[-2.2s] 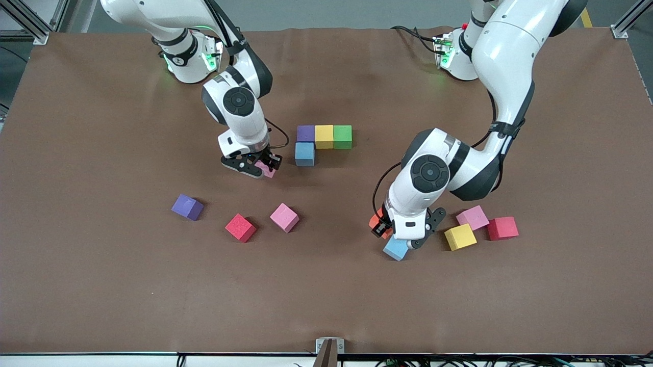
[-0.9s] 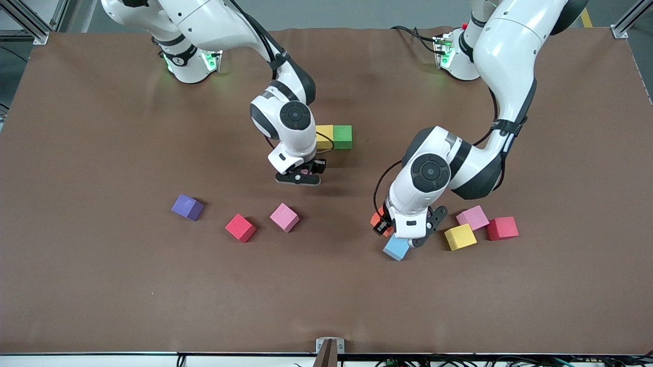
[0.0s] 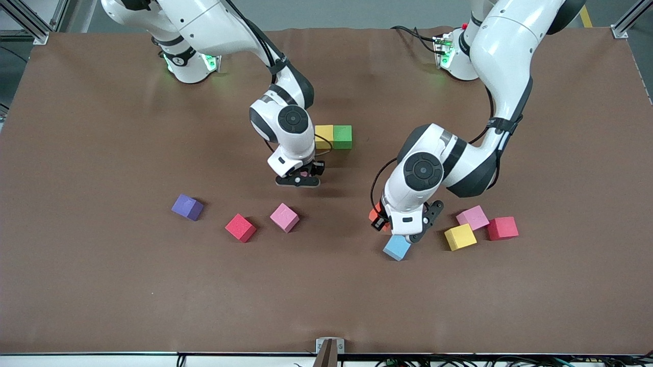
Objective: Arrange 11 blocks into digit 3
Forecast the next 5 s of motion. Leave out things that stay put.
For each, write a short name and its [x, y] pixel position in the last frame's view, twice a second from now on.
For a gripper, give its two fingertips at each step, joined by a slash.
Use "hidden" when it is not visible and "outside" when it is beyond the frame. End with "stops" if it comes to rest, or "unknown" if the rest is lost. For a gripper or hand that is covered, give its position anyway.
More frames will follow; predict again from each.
orange block: [381, 217] [380, 216] [373, 207] [364, 199] [362, 192] [358, 186] [355, 185] stops
robot's left gripper: [379, 223]/[389, 210] [379, 222]/[389, 208] [371, 214]/[379, 199] [364, 205]/[370, 190] [363, 199]/[367, 183] [359, 192]/[363, 177] [356, 193]/[359, 177] [353, 197]/[353, 181] stops

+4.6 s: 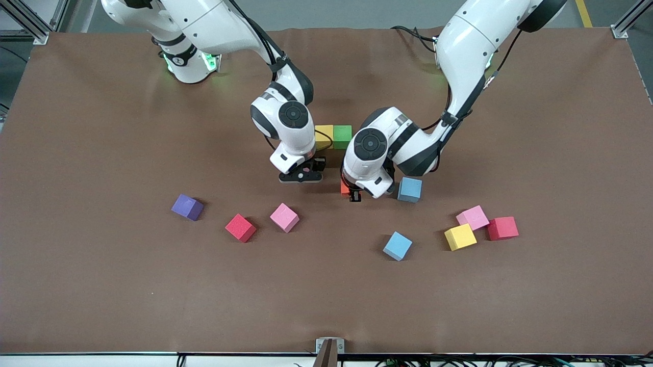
orange block: [350, 183] [352, 182] [350, 181] [347, 178] [341, 176] [333, 174] [328, 173] stops
robot's left gripper: [351, 194]/[351, 179] [353, 192]/[351, 177] [351, 190]/[350, 175] [350, 189]/[349, 173] [342, 184]/[341, 169] [334, 182]/[333, 168] [329, 184]/[328, 169] [326, 183]/[325, 168] [325, 181]/[324, 167] [324, 183]/[324, 165] [325, 183]/[325, 159]
robot's right gripper: [298, 174]/[313, 173] [298, 173]/[313, 173] [297, 173]/[314, 173] [291, 171]/[316, 171] [284, 179]/[311, 179] [251, 191]/[279, 194] [210, 207]/[239, 213] [226, 211]/[252, 222] [253, 208]/[275, 225] [261, 208]/[282, 226] [268, 211]/[288, 228]

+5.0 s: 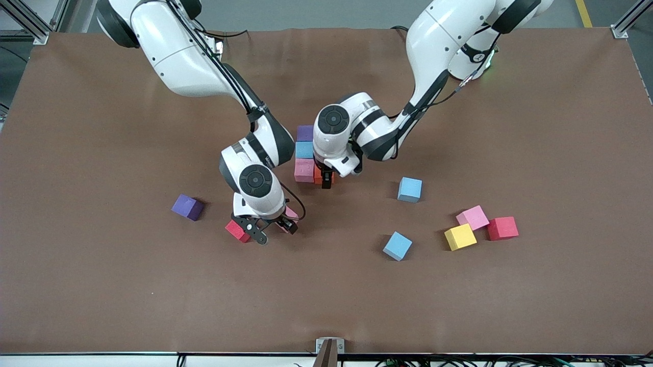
pink block: [285, 217] [285, 218] [288, 218] [294, 213] [303, 205] [305, 199] [303, 195] [302, 192] stops
light blue block: [409, 190] [409, 190] hidden [409, 190] [409, 190] [409, 190] [408, 190] [396, 189] [367, 180] [352, 173] [348, 171]
robot's left gripper: [325, 183]/[325, 158] [343, 189]/[346, 162] [395, 213]/[400, 185] [423, 210]/[425, 182] [415, 204]/[418, 177] [415, 203]/[417, 176] [414, 200]/[416, 181] [403, 199]/[404, 182] [369, 187]/[369, 171] [358, 180]/[357, 164] [353, 178]/[353, 162]
robot's right gripper: [268, 211]/[288, 228] [272, 213]/[290, 229] [277, 216]/[291, 226] [283, 215]/[299, 218] [295, 205]/[311, 205] [293, 200]/[308, 200] [291, 197]/[307, 196] [294, 195]/[309, 195] stops

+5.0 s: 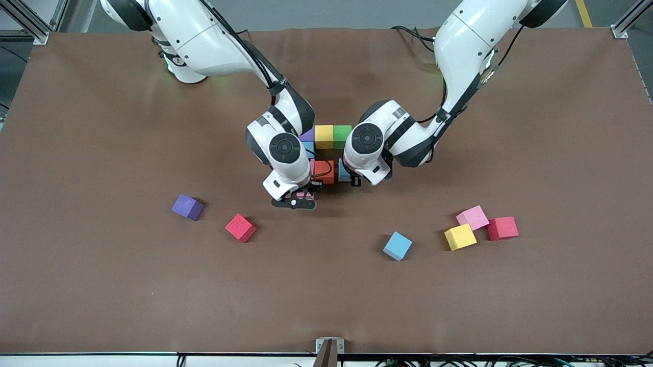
robot's left gripper: [353, 177]/[353, 162] [350, 179]/[350, 164] [349, 178]/[349, 163] [349, 180]/[349, 165] [349, 180]/[349, 165] [347, 183]/[347, 158] [346, 186]/[345, 160] [354, 190]/[354, 162] [398, 216]/[403, 186] [426, 229]/[441, 201] [448, 234]/[470, 212]
robot's right gripper: [295, 192]/[311, 193] [295, 190]/[311, 191] [295, 190]/[311, 191] [289, 188]/[315, 190] [289, 191]/[316, 192] [270, 196]/[298, 200] [229, 213]/[256, 223] [206, 213]/[232, 225] [172, 213]/[197, 223] [166, 211]/[190, 220] [173, 208]/[195, 216]

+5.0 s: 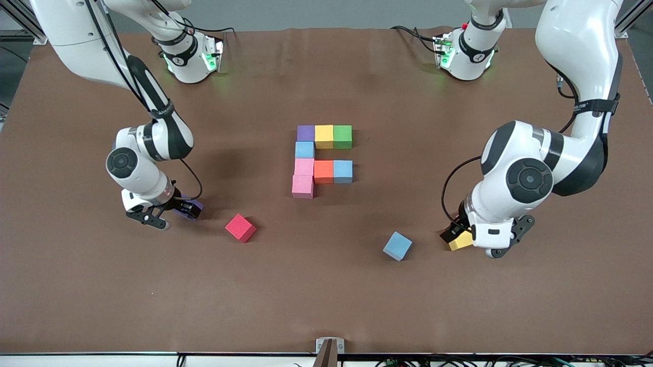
purple block: [187, 207] [188, 206] [211, 199] [258, 198] [288, 203] [298, 206] stops
yellow block: [460, 238] [460, 238] [460, 238] [460, 238] [460, 238] [459, 238] [457, 238] [456, 237] [464, 236] [465, 232] [455, 224]
robot's left gripper: [447, 234]/[469, 212] [457, 236]/[483, 220] [470, 246]/[497, 235] [465, 248]/[489, 240] [458, 251]/[482, 242] [454, 251]/[476, 243] [449, 248]/[469, 241] [450, 246]/[466, 241] [459, 247]/[475, 242] [461, 243]/[479, 238] [453, 235]/[470, 229]
robot's right gripper: [172, 208]/[195, 216] [179, 207]/[194, 212] [200, 200]/[216, 202] [247, 199]/[264, 198] [283, 204]/[300, 203] [288, 209]/[305, 207] [289, 211]/[306, 209] stops

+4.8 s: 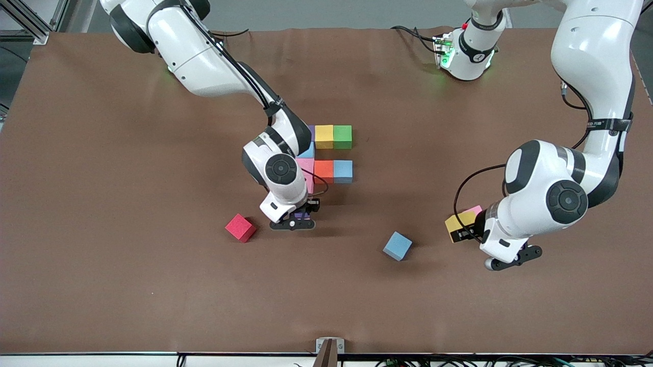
yellow block: [460, 226] [444, 219] [427, 212] [415, 207] [402, 202] [392, 199] [378, 201] [354, 207] [337, 209] [329, 210] [325, 212]
robot's left gripper: [456, 237]/[473, 232] [438, 230]/[455, 222] [425, 226]/[440, 216] [413, 221]/[428, 211] [404, 217]/[417, 205] [392, 212]/[404, 198] [383, 212]/[390, 196] [358, 219]/[361, 203] [341, 218]/[342, 202] [334, 219]/[334, 204] [331, 220]/[330, 205]
robot's right gripper: [292, 213]/[308, 212] [292, 212]/[307, 212] [292, 212]/[308, 211] [293, 210]/[308, 209] [293, 210]/[309, 209] [287, 209]/[314, 208] [286, 211]/[313, 210] [262, 216]/[291, 216] [219, 222]/[249, 226] stops

